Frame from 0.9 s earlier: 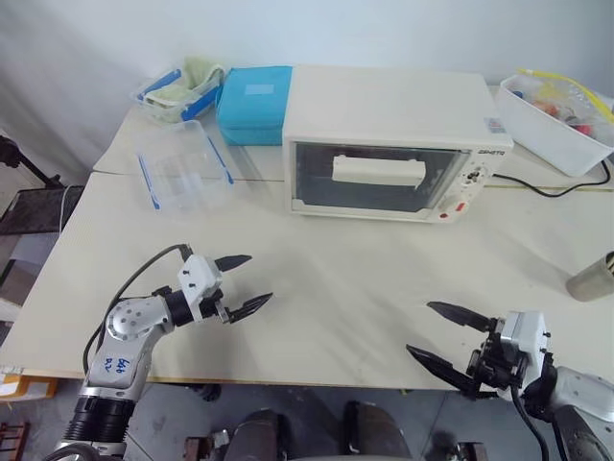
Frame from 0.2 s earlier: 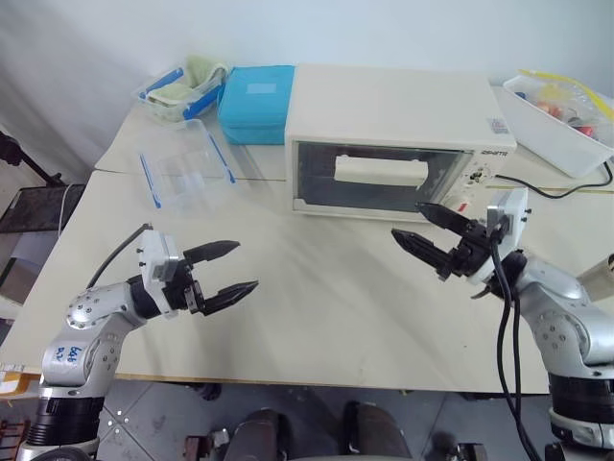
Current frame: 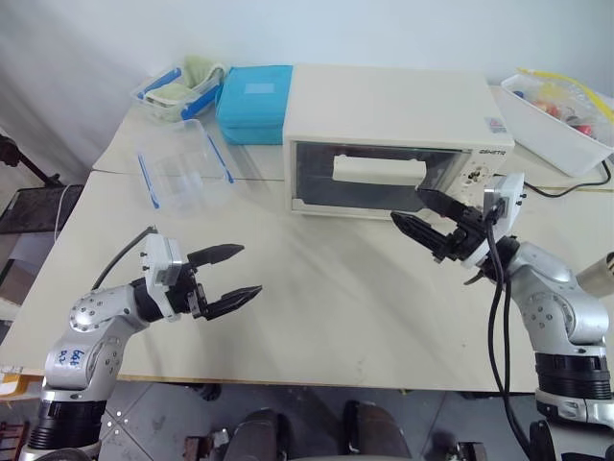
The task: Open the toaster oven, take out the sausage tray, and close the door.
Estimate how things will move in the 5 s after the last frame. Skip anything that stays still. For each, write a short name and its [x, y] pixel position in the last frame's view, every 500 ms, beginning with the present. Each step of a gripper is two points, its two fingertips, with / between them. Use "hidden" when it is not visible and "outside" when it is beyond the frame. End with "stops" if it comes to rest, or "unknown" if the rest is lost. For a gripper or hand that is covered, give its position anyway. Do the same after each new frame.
glass oven door with white handle: [372, 181] [370, 211] [375, 216] [378, 235] [371, 246] [360, 254] [352, 255] [351, 255] [351, 255] [357, 253] [359, 253]
metal baking tray: [366, 163] [363, 163] [368, 163] [376, 164] [374, 163] [368, 163] [361, 162] [359, 162] [357, 161] [362, 189] [371, 214]
red sausage: hidden [347, 150] [353, 150] [365, 150] [362, 150] [354, 150] [347, 150] [345, 150] [345, 148] [349, 179] [358, 203]
red sausage: hidden hidden hidden hidden hidden hidden hidden hidden [366, 145] [373, 174] [378, 198]
red sausage: hidden hidden hidden hidden hidden hidden hidden hidden hidden [374, 173] [379, 188]
left gripper: [245, 247]/[263, 286] [247, 224]/[265, 254] [286, 180]/[290, 189] [315, 197]/[316, 201] [305, 218]/[310, 226] [287, 236]/[296, 250] [264, 233]/[284, 258] [284, 205]/[306, 232] [298, 172]/[319, 199] [296, 171]/[317, 194] [281, 211]/[296, 221]
right gripper: [414, 189]/[390, 213] [402, 228]/[383, 268] [404, 233]/[380, 278] [434, 274]/[407, 311] [419, 249]/[392, 275] [391, 205]/[366, 219] [368, 158]/[355, 180] [356, 163]/[352, 176] [353, 168]/[352, 175] [360, 203]/[360, 212] [373, 231]/[374, 239]

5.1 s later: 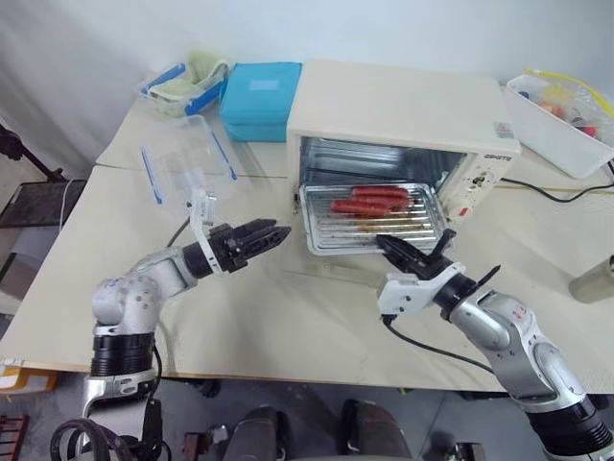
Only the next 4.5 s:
glass oven door with white handle: [359, 253] [359, 253] [359, 253] [359, 253] [359, 255] [356, 255] [366, 233] [378, 206] [388, 183] [394, 184]
metal baking tray: [373, 219] [350, 226] [343, 235] [328, 212] [248, 249] [187, 252] [227, 253] [276, 259] [333, 266] [358, 283]
red sausage: [360, 207] [341, 222] [333, 231] [319, 237] [245, 278] [198, 283] [226, 285] [258, 291] [299, 298] [326, 301]
red sausage: [379, 202] [359, 213] [351, 220] [337, 225] [259, 260] [206, 260] [239, 265] [279, 274] [327, 286] [354, 300]
red sausage: [380, 192] [356, 197] [349, 203] [341, 213] [265, 246] [208, 245] [244, 251] [286, 261] [339, 276] [365, 293]
left gripper: [277, 221]/[292, 228] [299, 240]/[294, 247] [302, 243]/[298, 250] [287, 230]/[285, 238] [219, 271]/[218, 279] [171, 284]/[172, 291] [204, 280]/[204, 287] [243, 278]/[241, 284] [291, 276]/[287, 282] [323, 279]/[317, 285]
right gripper: [376, 236]/[377, 243] [354, 243]/[356, 249] [346, 251]/[348, 257] [356, 239]/[347, 272] [437, 248]/[432, 256] [434, 292]/[433, 296] [437, 289]/[431, 307] [460, 289]/[448, 326] [481, 298]/[461, 350] [493, 309]/[468, 358]

